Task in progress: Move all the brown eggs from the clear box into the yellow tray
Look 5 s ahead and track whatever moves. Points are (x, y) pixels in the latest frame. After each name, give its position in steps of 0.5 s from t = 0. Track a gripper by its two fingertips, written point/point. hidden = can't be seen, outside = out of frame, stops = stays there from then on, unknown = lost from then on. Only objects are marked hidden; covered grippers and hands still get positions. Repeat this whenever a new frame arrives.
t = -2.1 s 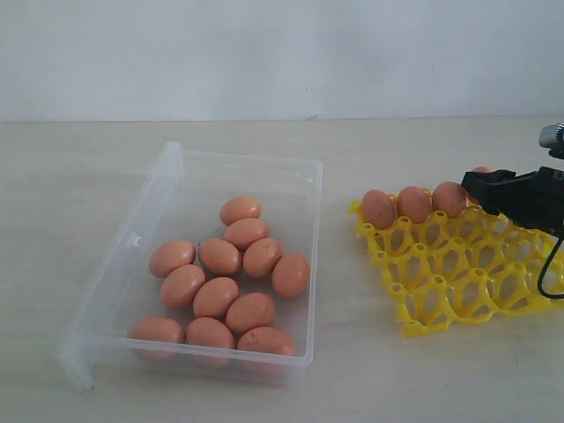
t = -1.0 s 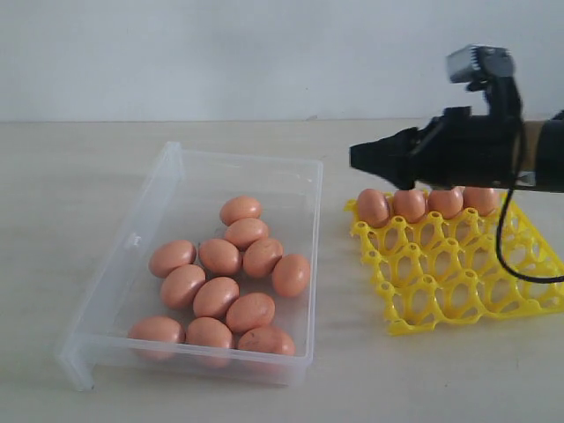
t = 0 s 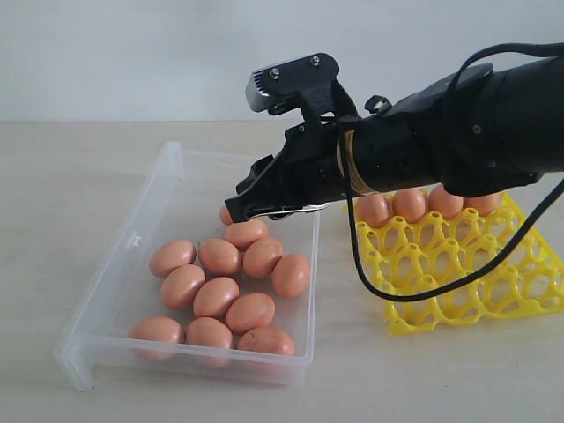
brown egg: (241, 211) (241, 211) (241, 211) (241, 211) (241, 211) hidden (241, 211) (241, 211) (241, 211) hidden (246, 189)
brown egg: (246, 234) (246, 234) (246, 234) (246, 234) (246, 234) (246, 234) (246, 234) (246, 234) (246, 234) (238, 234) (230, 228)
robot's right gripper: (237, 196)/(263, 183) (302, 140)/(327, 127) (456, 112)/(456, 112) (318, 173)/(319, 173) (273, 197)/(274, 197) (233, 206)/(233, 206) (231, 197)/(231, 197) (227, 208)/(254, 184) (235, 214)/(244, 178) (226, 209)/(233, 174) (231, 207)/(241, 174)

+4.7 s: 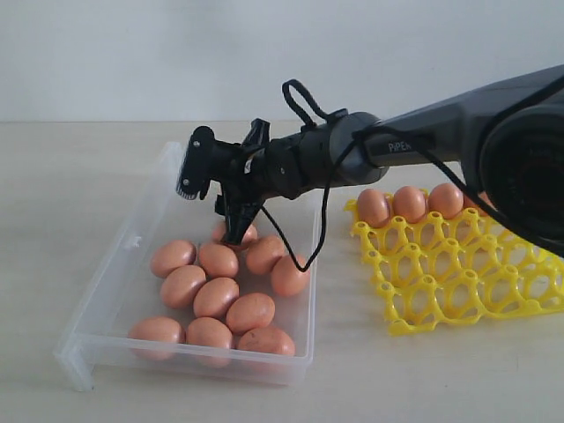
brown egg: hidden (246, 189) (246, 186) (243, 190) hidden (270, 183) (288, 205) (296, 225) (296, 231) (297, 229) (296, 182)
brown egg: (234, 234) (227, 224) (232, 221) (227, 226) (231, 223) (231, 223) (231, 223) (244, 220) (253, 219) (255, 221) (259, 223)
brown egg: (173, 258) (174, 257) (175, 256) (175, 256) (175, 256) (175, 256) (175, 256) (192, 252) (208, 243) (214, 231) (221, 224)
clear plastic box: (210, 264) (210, 264) (211, 261) (211, 261) (211, 261) (211, 261) (211, 261) (223, 261) (231, 261) stops
robot's right gripper: (221, 208)/(229, 174) (243, 209)/(256, 178) (243, 204)/(255, 173) (234, 206)/(241, 176) (218, 154)/(238, 129) (248, 184)/(274, 170) (271, 211)/(298, 200) (274, 237)/(299, 225) (275, 235)/(299, 222) (278, 235)/(301, 222) (275, 190)/(300, 175)

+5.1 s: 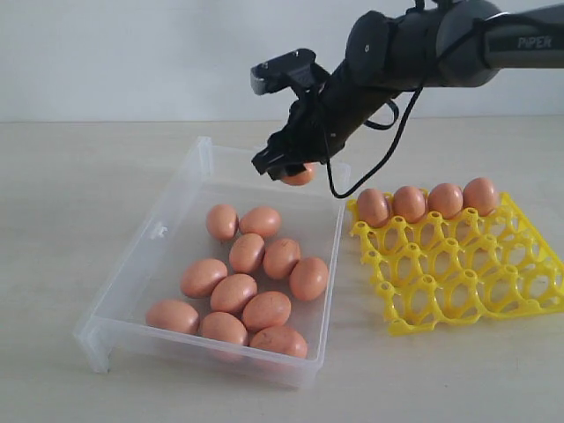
brown egg: (296, 172) hidden hidden (446, 160) (423, 186) (405, 198) (400, 199) (394, 209) (390, 214) stops
robot's right gripper: (271, 171)/(296, 157) (291, 94)/(322, 79) (378, 87)/(418, 70) (441, 134)/(485, 129) (392, 185)/(429, 178) (407, 202)/(440, 197) (378, 204)/(408, 198) (374, 211)/(404, 206) stops

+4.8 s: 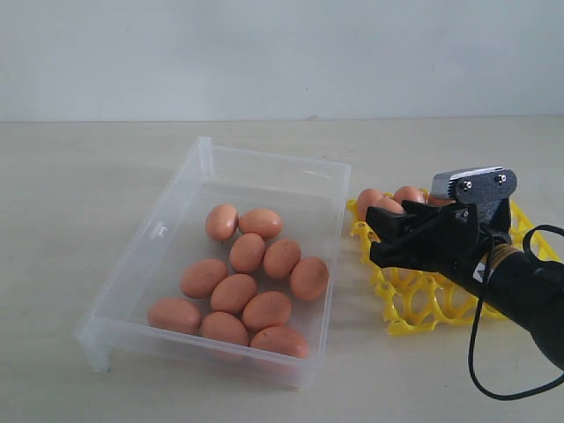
brown egg: (388, 216) (387, 213) (386, 211) (383, 207) (381, 206) (381, 208) (381, 209) (381, 210) (383, 217) (385, 226) (386, 235)
robot's right gripper: (371, 213)/(401, 207) (371, 212)/(400, 206) (369, 208)/(398, 201) (366, 200)/(395, 192) (365, 204)/(394, 197) (364, 206)/(393, 200) (364, 207)/(393, 202) (366, 206)/(395, 203) (365, 207)/(396, 203) (361, 151)/(393, 145) (321, 158)/(321, 158)

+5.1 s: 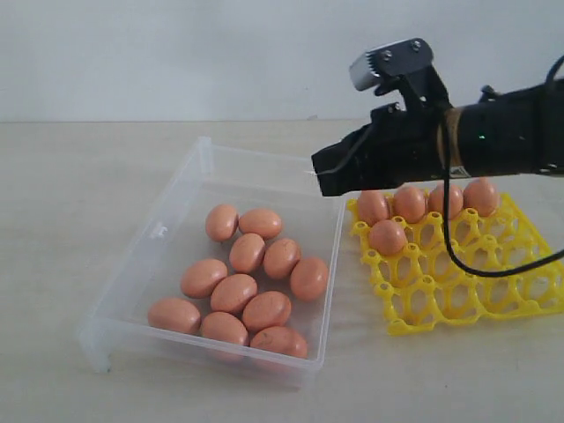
brown egg: (260, 223) (260, 223) (260, 223) (260, 223) (260, 223) (260, 223) hidden hidden (264, 119) (397, 127) (462, 155)
brown egg: (222, 222) (222, 222) (222, 222) (222, 222) (222, 222) (222, 222) (221, 222) (220, 222) (211, 223) (207, 226) (205, 230)
robot's right gripper: (313, 162)/(313, 162) (252, 150)/(252, 150) (308, 99)/(308, 99) (388, 136)/(388, 136) (285, 169)/(287, 168) (230, 201)/(253, 174) (239, 230)/(257, 201) (243, 236)/(257, 213) (234, 145)/(258, 127) (350, 119)/(387, 108) (437, 148)/(472, 147)

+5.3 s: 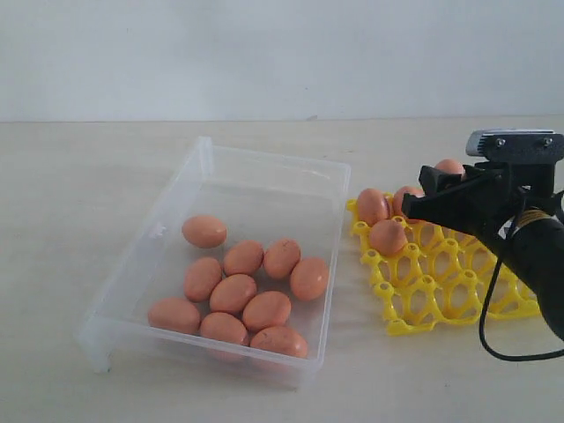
brown egg: (449, 176) (436, 198) (425, 212) (424, 212) hidden (424, 231) stops
robot's right gripper: (425, 172)/(458, 171) (407, 201)/(438, 197) (402, 210)/(433, 205) (402, 210)/(433, 205) (400, 211)/(435, 204) (396, 197)/(446, 189) (297, 157)/(325, 143) (208, 173)/(237, 153) (186, 211)/(213, 193) (176, 228)/(199, 206) (203, 228)/(225, 206)

